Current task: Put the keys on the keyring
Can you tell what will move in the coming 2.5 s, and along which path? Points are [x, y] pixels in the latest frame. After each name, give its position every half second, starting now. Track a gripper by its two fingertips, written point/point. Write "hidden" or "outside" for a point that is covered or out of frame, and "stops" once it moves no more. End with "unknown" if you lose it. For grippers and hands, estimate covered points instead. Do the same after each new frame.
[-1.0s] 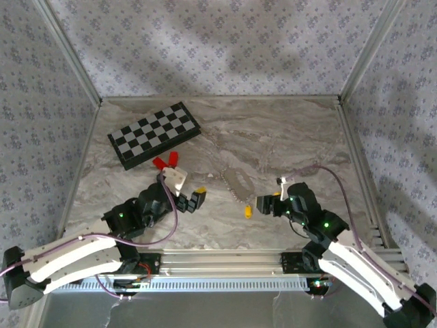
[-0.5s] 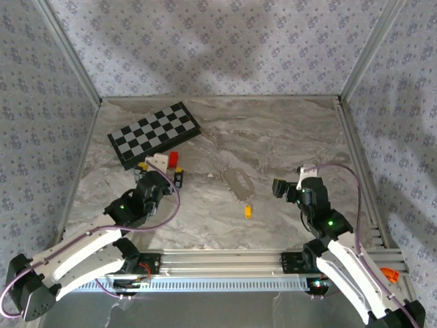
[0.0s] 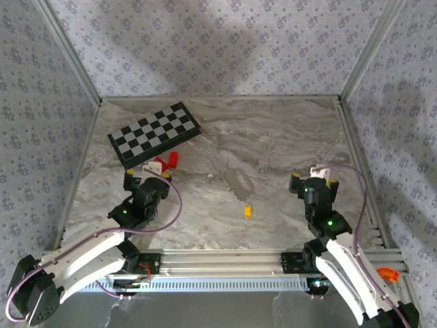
robot's left gripper: [133, 171]/[160, 174] [126, 178]/[152, 180] [119, 173]/[144, 171] [125, 160]/[150, 160] [118, 160]/[142, 156] [118, 160]/[142, 156]
robot's right gripper: [299, 176]/[326, 180] [301, 180]/[328, 184] [298, 174]/[323, 176] [297, 162]/[321, 165] [293, 161]/[317, 163] [296, 154]/[320, 156]

